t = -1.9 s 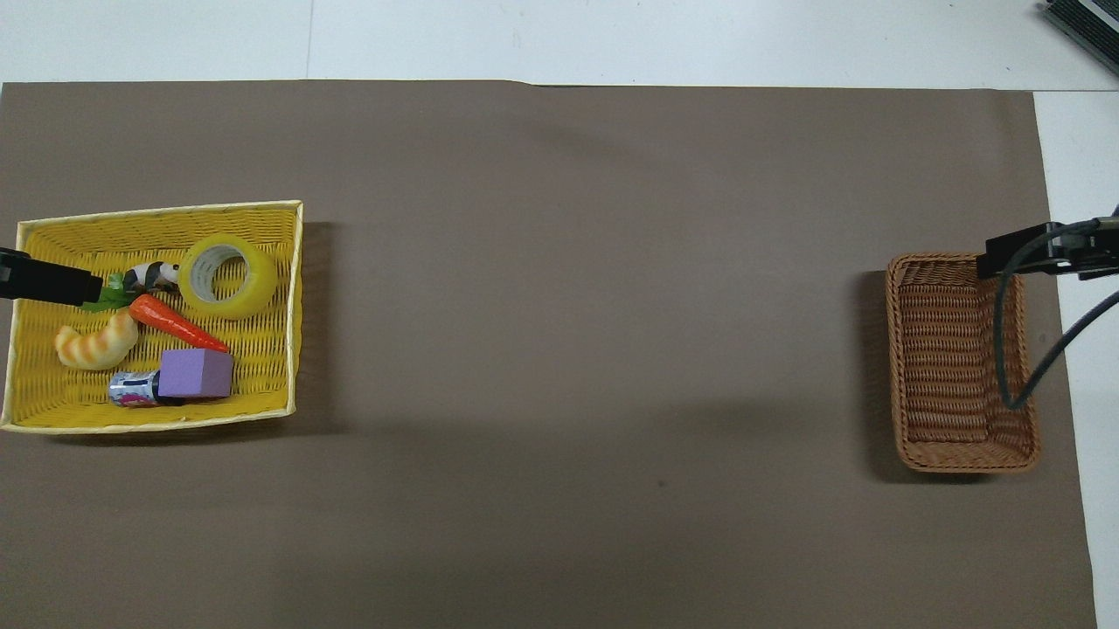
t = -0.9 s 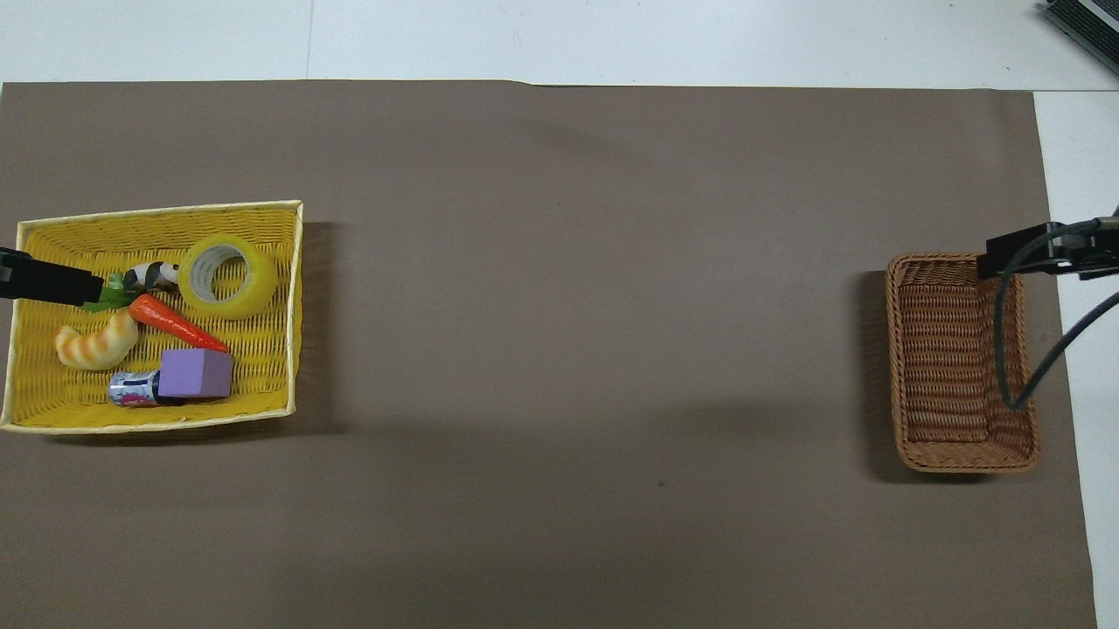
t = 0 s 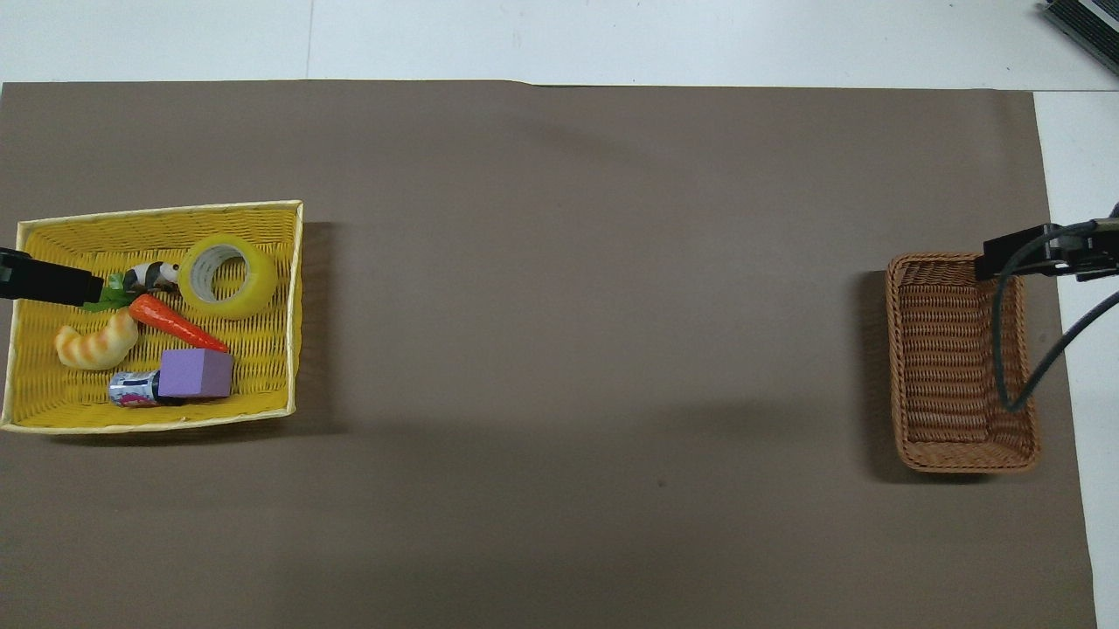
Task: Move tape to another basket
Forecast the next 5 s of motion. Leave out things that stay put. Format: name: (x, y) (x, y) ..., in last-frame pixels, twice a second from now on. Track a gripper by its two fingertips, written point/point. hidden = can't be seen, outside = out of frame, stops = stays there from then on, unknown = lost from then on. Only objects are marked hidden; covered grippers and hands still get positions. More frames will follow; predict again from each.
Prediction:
yellow tape roll: (227, 276) (227, 276) (227, 276) (227, 276) (227, 276) (227, 276) (227, 276) (227, 276) (227, 276) (215, 274) (336, 287)
left gripper: (100, 288)/(103, 290) (100, 288)/(103, 290) (100, 288)/(107, 290) (101, 288)/(112, 290) (101, 288)/(112, 290) (120, 286)/(130, 288) (162, 297)/(167, 297) (205, 285)/(209, 286) (209, 281)/(212, 282) (188, 272)/(190, 273) (310, 277)/(310, 281)
right gripper: (984, 255)/(976, 269) (979, 264)/(970, 278) (977, 277)/(969, 290) (979, 279)/(970, 292) (971, 278)/(959, 290) (959, 276)/(946, 288) (924, 271)/(909, 282) (863, 274)/(853, 284) (810, 274)/(800, 282) (728, 280)/(718, 289) (654, 285)/(647, 292)

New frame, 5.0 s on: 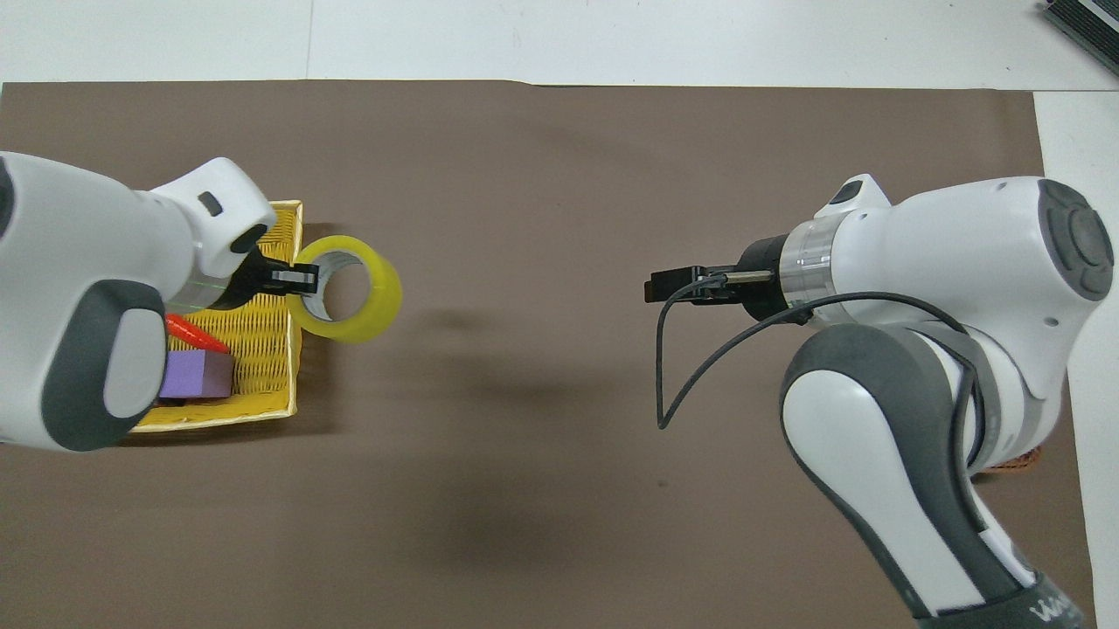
yellow tape roll: (343, 288) (403, 302) (459, 318) (494, 316) (500, 315) (504, 316) (533, 325) (619, 325) (720, 301) (835, 289) (948, 322)
left gripper: (316, 278)/(316, 281) (384, 292)/(384, 295) (443, 309)/(443, 312) (478, 312)/(478, 314) (481, 308)/(481, 311) (482, 306)/(485, 309) (410, 301)/(416, 304) (254, 290)/(260, 292) (129, 295)/(139, 297) (83, 302)/(95, 304) (79, 304)/(91, 306)
right gripper: (652, 285)/(645, 292) (628, 274)/(618, 280) (550, 289)/(541, 290) (505, 316)/(499, 318) (496, 316)/(495, 318) (490, 316)/(492, 318) (518, 323)/(521, 324) (603, 318)/(606, 320) (703, 291)/(707, 294) (818, 278)/(821, 282) (931, 313)/(934, 316)

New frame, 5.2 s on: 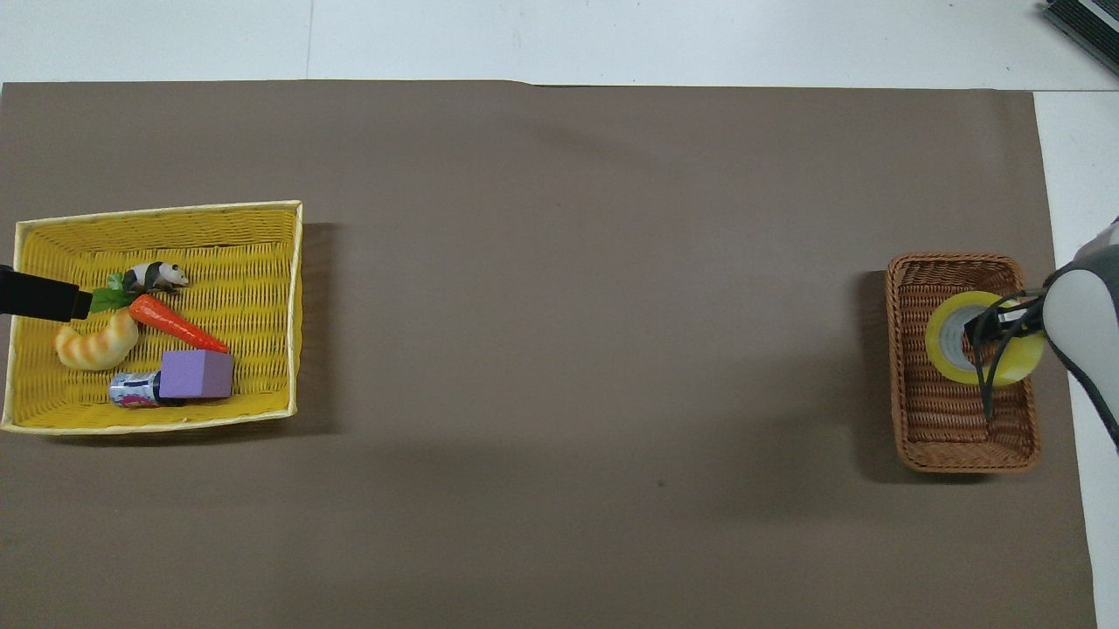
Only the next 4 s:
yellow tape roll: (984, 339) (980, 357) (963, 366) (977, 363) stops
right gripper: (967, 330)/(970, 334) (968, 347)/(972, 351) (962, 355)/(965, 359) (962, 350)/(963, 362) (955, 310)/(952, 330) (920, 220)/(924, 235) (955, 238)/(953, 255) stops

